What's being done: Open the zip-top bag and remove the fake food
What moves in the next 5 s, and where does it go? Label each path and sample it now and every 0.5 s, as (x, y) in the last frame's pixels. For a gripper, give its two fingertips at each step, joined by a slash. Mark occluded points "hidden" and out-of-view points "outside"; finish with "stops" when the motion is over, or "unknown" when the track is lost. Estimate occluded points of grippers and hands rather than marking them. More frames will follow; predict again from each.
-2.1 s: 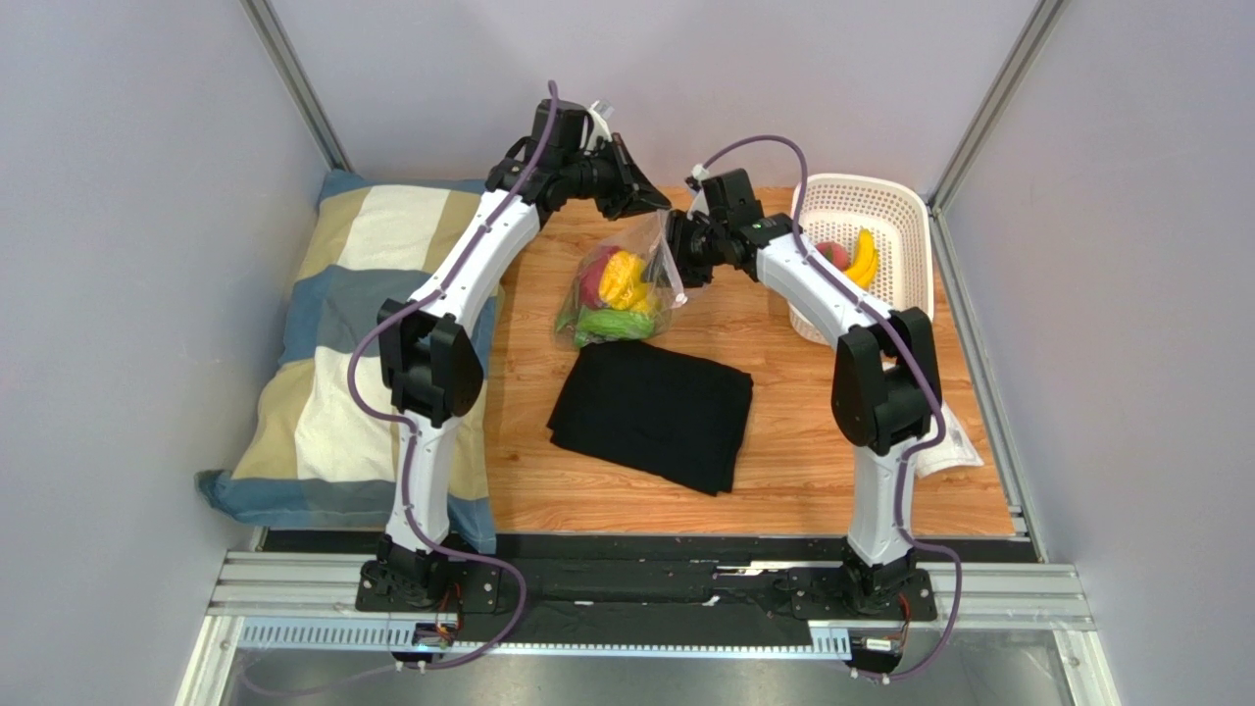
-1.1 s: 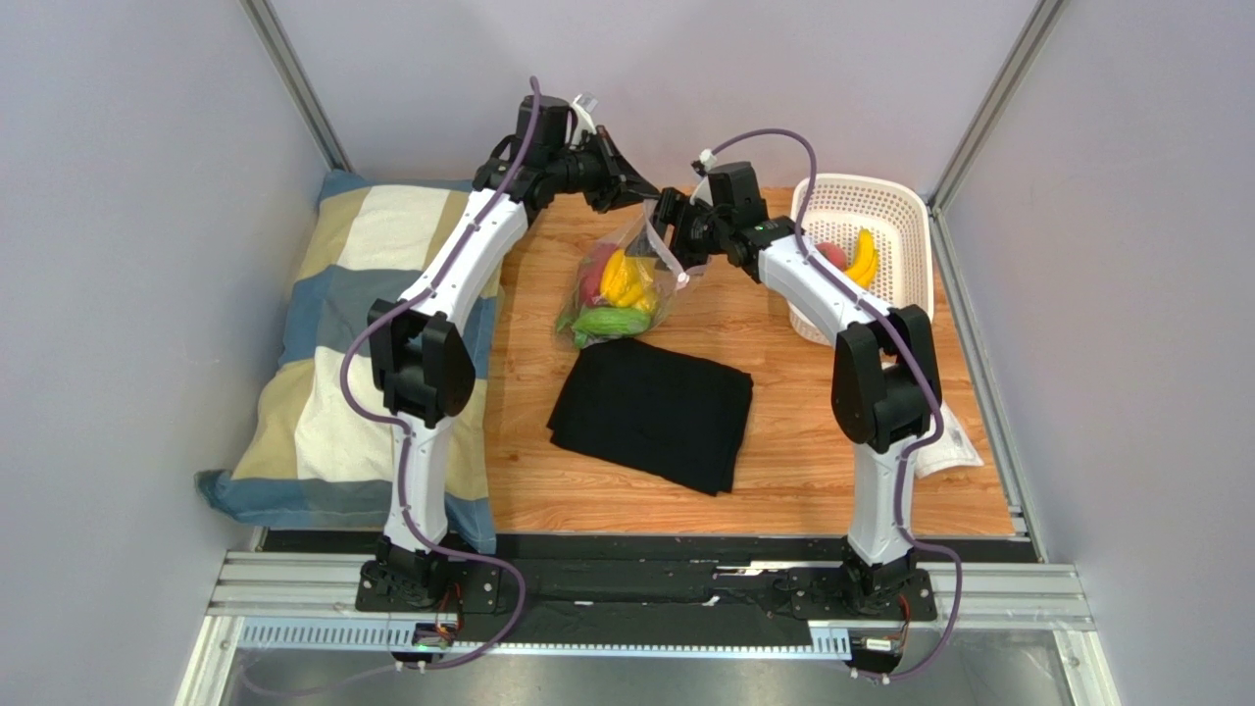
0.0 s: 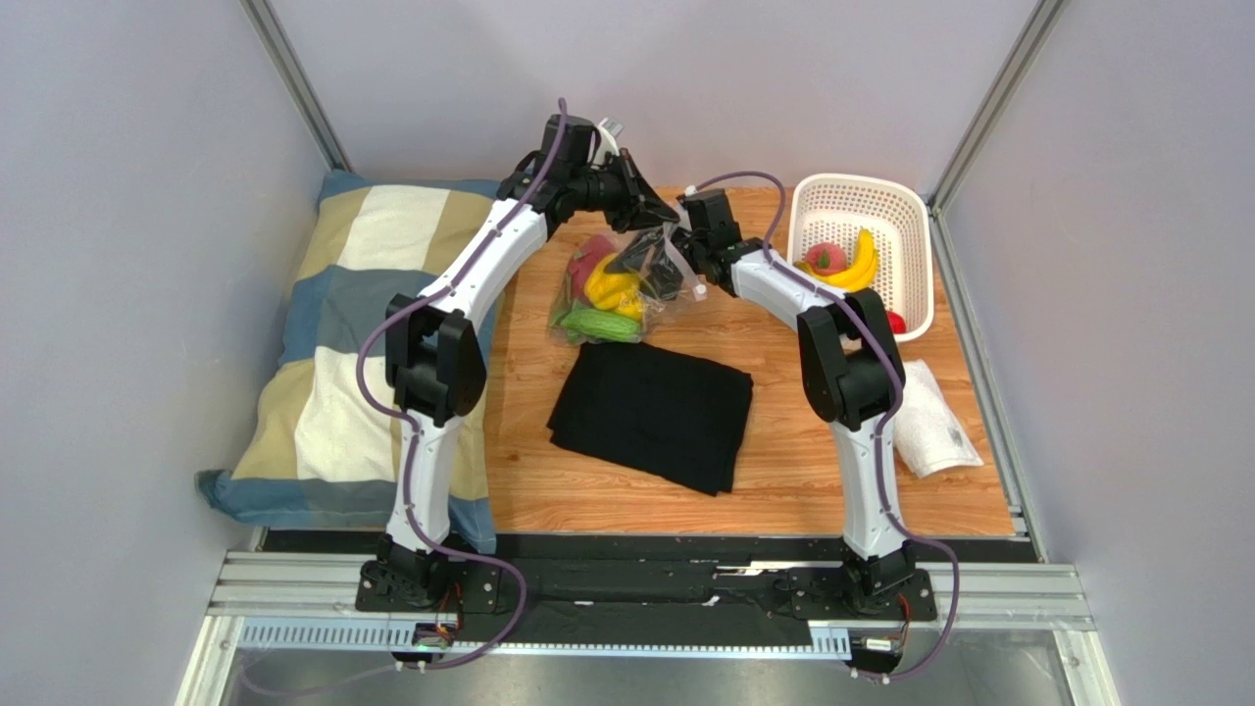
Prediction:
clear zip-top bag: (624, 286) (624, 284) (625, 284) (631, 284) (639, 264) (651, 253) (666, 238) (674, 245) (689, 260) stops
yellow bell pepper: (612, 286) (629, 284) (645, 276) (672, 218) (803, 216) (862, 268) (856, 293) stops
round yellow-green citrus fruit: (627, 306) (635, 302) (635, 305) (641, 313) (635, 299) (649, 285) (670, 266) (674, 268) (687, 280) (692, 284) (690, 290)
green bumpy gourd: (602, 324) (610, 322) (606, 323) (602, 331) (602, 316) (615, 304) (657, 296) (661, 300) stops
pink dragon fruit with green tips: (586, 275) (590, 275) (599, 282) (617, 294) (618, 281) (623, 273) (627, 267) (629, 269) (644, 269) stops
yellow bananas: (855, 265) (855, 265) (855, 265) hidden (845, 277) (843, 241) stops
pink peach: (828, 257) (828, 257) hidden hidden (828, 257) (828, 227) stops
robot's left gripper: (679, 218)/(679, 218) (656, 216)/(656, 216) (652, 215)/(652, 215) (649, 208)/(649, 208) (653, 168)/(653, 168) (663, 146)/(663, 146) (668, 141)/(668, 141) (682, 155)/(682, 155) (719, 179)/(719, 179) stops
robot's right gripper: (609, 273)/(628, 290) (626, 275)/(649, 287) (633, 277)/(654, 273) (671, 217)/(701, 222) (792, 193)/(818, 217) (861, 252)/(886, 286) (844, 239)/(871, 263) (714, 152)/(722, 156) (719, 198)/(719, 198) (697, 252)/(705, 256) (686, 268)/(714, 280)

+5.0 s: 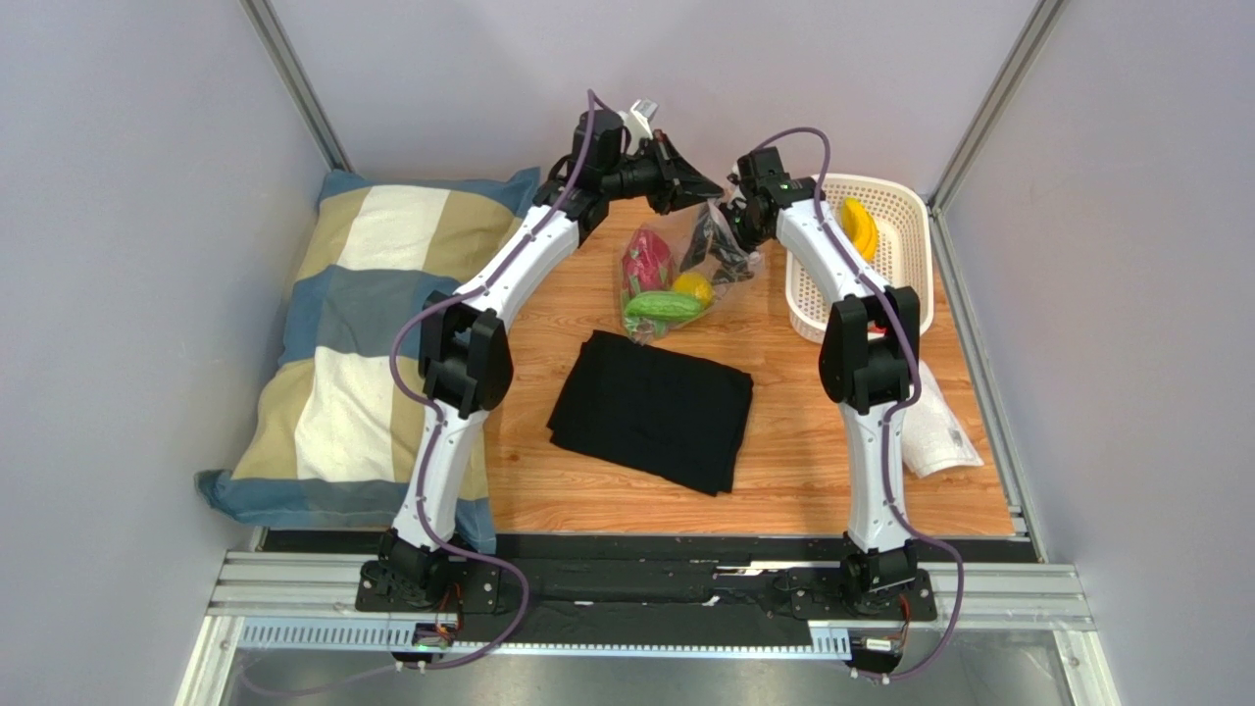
clear zip-top bag: (684, 269) (682, 280) (680, 280) (679, 265) (686, 255) (681, 249) (685, 237) (687, 230) (692, 237) (698, 245) (697, 252)
round yellow-green citrus fruit: (690, 290) (694, 294) (692, 292) (704, 244) (713, 215) (736, 187) (843, 253) (847, 304) (814, 306) stops
robot's left gripper: (720, 188)/(720, 188) (715, 213)/(715, 213) (713, 215)/(713, 215) (698, 211)/(698, 211) (690, 196)/(690, 196) (689, 183)/(689, 183) (691, 155)/(691, 155) (690, 146)/(690, 146) (705, 176)/(705, 176) (720, 192)/(720, 192) (721, 190)/(721, 190)
robot's right gripper: (686, 270)/(714, 282) (679, 292)/(714, 307) (678, 287)/(705, 300) (691, 242)/(720, 254) (697, 226)/(725, 239) (719, 185)/(746, 204) (863, 240)/(882, 271) (855, 237)/(893, 274) (772, 161)/(773, 162) (720, 189)/(720, 189) (708, 242)/(708, 242)

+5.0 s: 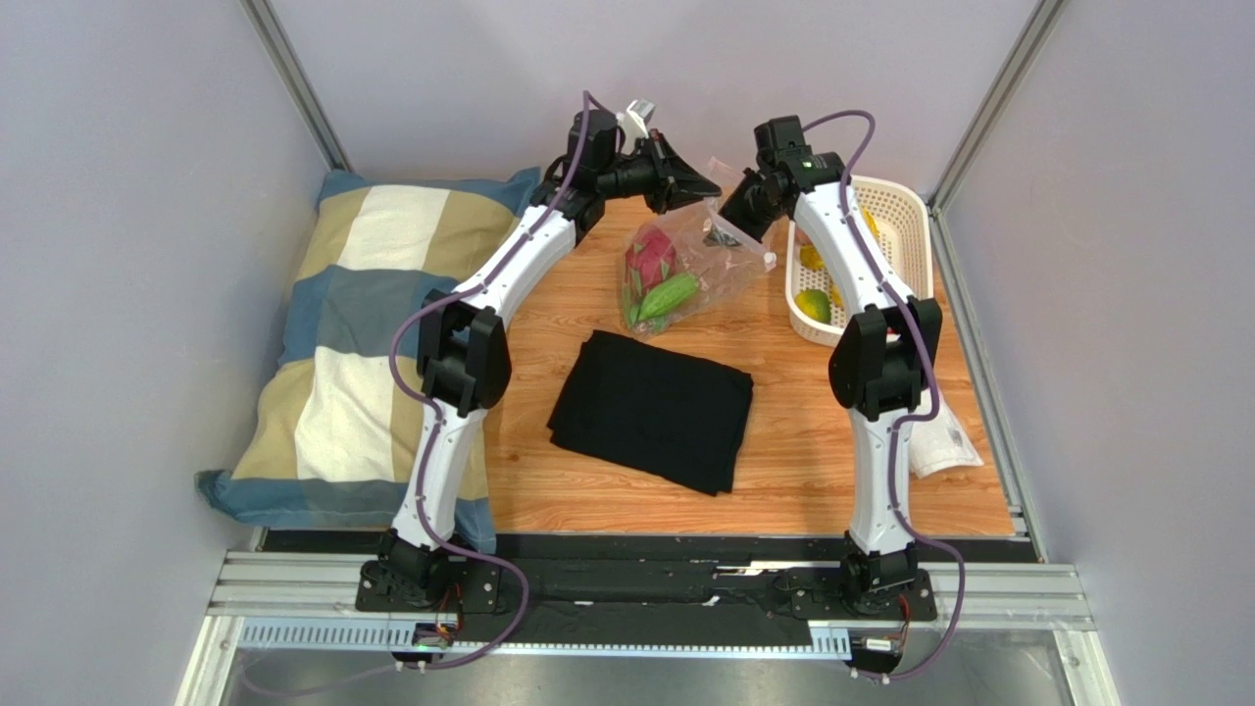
clear zip-top bag: (698, 251) (684, 270) (678, 275) (669, 277) (672, 266) (677, 261) (693, 255) (695, 252) (692, 246) (694, 250) (700, 258)
green bumpy gourd: (669, 296) (666, 298) (668, 298) (665, 293) (676, 277) (690, 254) (701, 200) (763, 187) (847, 245) (825, 271) (824, 272)
pink dragon fruit with green tips: (651, 263) (649, 263) (647, 265) (635, 269) (635, 269) (650, 272) (677, 280) stops
robot's left gripper: (721, 190)/(721, 190) (729, 188)/(729, 188) (721, 211)/(721, 211) (698, 222)/(698, 222) (688, 215)/(688, 215) (686, 200)/(686, 200) (680, 185)/(680, 185) (679, 158)/(679, 158) (679, 153)/(679, 153) (689, 172)/(689, 172) (704, 193)/(704, 193)
robot's right gripper: (708, 242)/(708, 242) (682, 285)/(698, 300) (666, 280)/(688, 305) (659, 285)/(672, 301) (669, 258)/(686, 268) (679, 245)/(698, 246) (691, 198)/(711, 200) (795, 128)/(808, 146) (849, 252)/(872, 279) (834, 220)/(867, 245) (725, 160)/(726, 160)

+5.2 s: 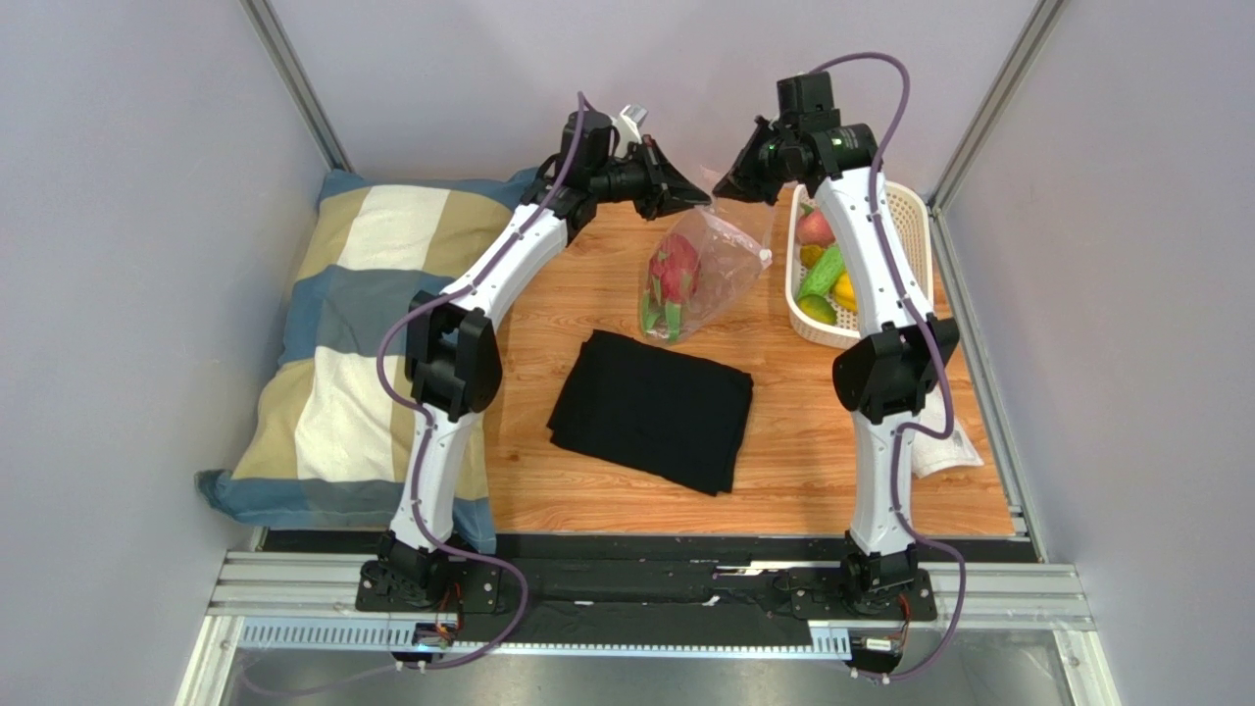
clear zip-top bag: (702, 261) (704, 267) (703, 264) (698, 270) (690, 273) (686, 272) (686, 265) (682, 269) (676, 274) (696, 262) (698, 261)
robot's right gripper: (717, 192)/(717, 192) (712, 238)/(712, 238) (707, 272)/(707, 272) (679, 273)/(689, 279) (665, 284)/(683, 293) (675, 285)/(678, 287) (686, 269)/(686, 269) (665, 289)/(675, 294) (649, 294)/(666, 305) (689, 255)/(709, 262) (683, 288)/(698, 291)

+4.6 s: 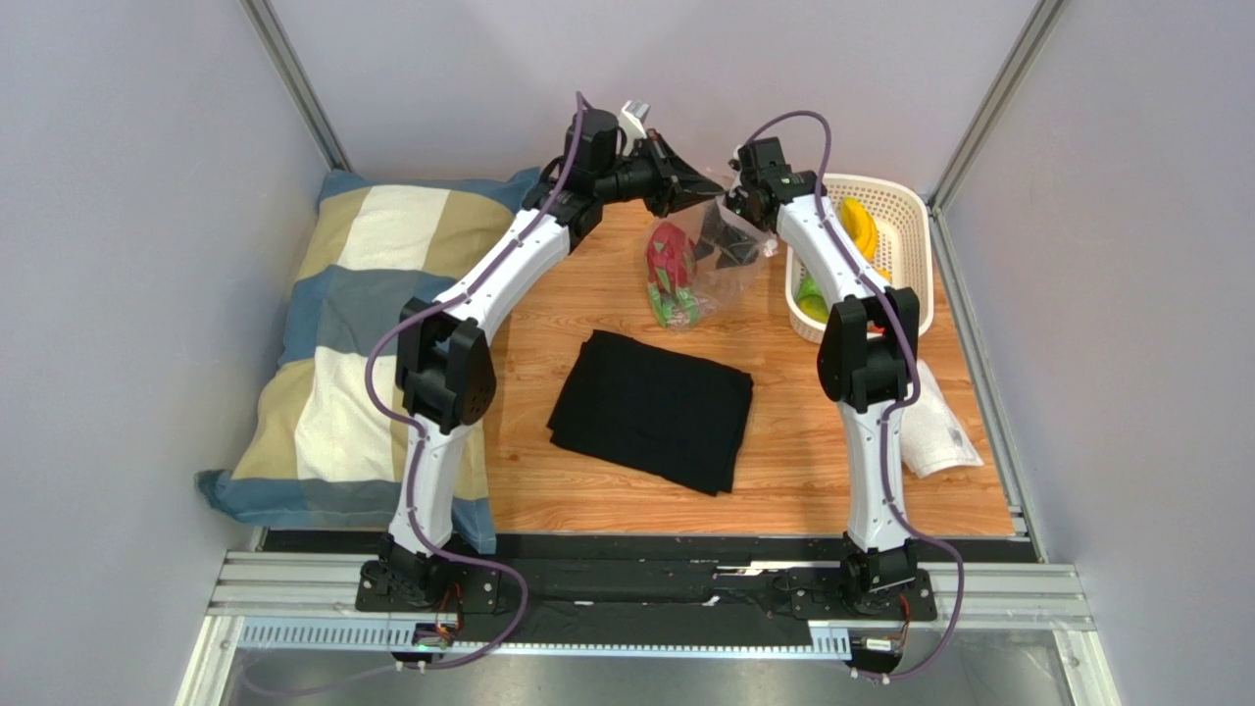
clear zip-top bag: (704, 257) (696, 263) (692, 267) (692, 268) (688, 271) (684, 271) (673, 267) (680, 270) (680, 280) (684, 276) (710, 231)
pink dragon fruit with green tips: (669, 263) (664, 269) (661, 273) (661, 274) (661, 275) (661, 262) (644, 261) (656, 266) (659, 276) (661, 272) (692, 240)
robot's left gripper: (719, 187)/(719, 187) (701, 199)/(701, 199) (652, 209)/(652, 209) (630, 289)/(630, 289) (645, 297)/(645, 297) (649, 305)/(649, 305) (629, 304)/(639, 297) (672, 220)/(698, 199) (683, 230)/(701, 219) (662, 239)/(691, 226) (607, 246)/(635, 235)
robot's right gripper: (695, 260)/(716, 266) (676, 294)/(691, 297) (671, 299)/(686, 303) (674, 302)/(678, 303) (663, 305)/(672, 308) (649, 310)/(664, 316) (648, 304)/(648, 304) (655, 302)/(655, 302) (655, 301)/(655, 301) (654, 299)/(654, 299) (677, 252)/(677, 252)

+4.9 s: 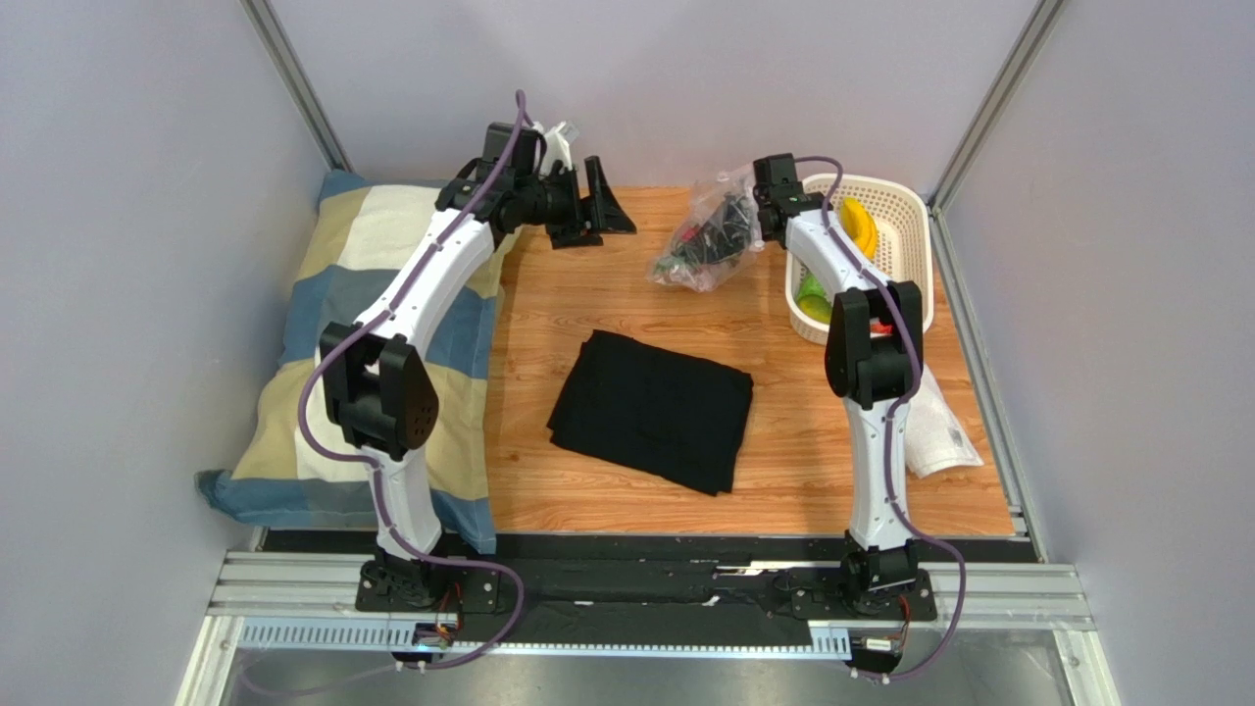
robot's left gripper: (606, 242)/(636, 230) (634, 287)/(652, 273) (639, 265)/(650, 254) (636, 269)/(636, 269) (595, 281)/(597, 279) (656, 275)/(667, 260) (652, 256)/(655, 252) (628, 267)/(628, 267) (616, 266)/(616, 266) (628, 264)/(632, 257) (653, 273)/(653, 272)
robot's right gripper: (675, 256)/(675, 256) (668, 237)/(668, 237) (664, 241)/(664, 241) (661, 237)/(661, 237) (681, 230)/(681, 230) (680, 228)/(680, 228) (668, 232)/(668, 232) (674, 230)/(674, 230) (687, 238)/(687, 238) (690, 226)/(690, 226) (687, 211)/(687, 211)

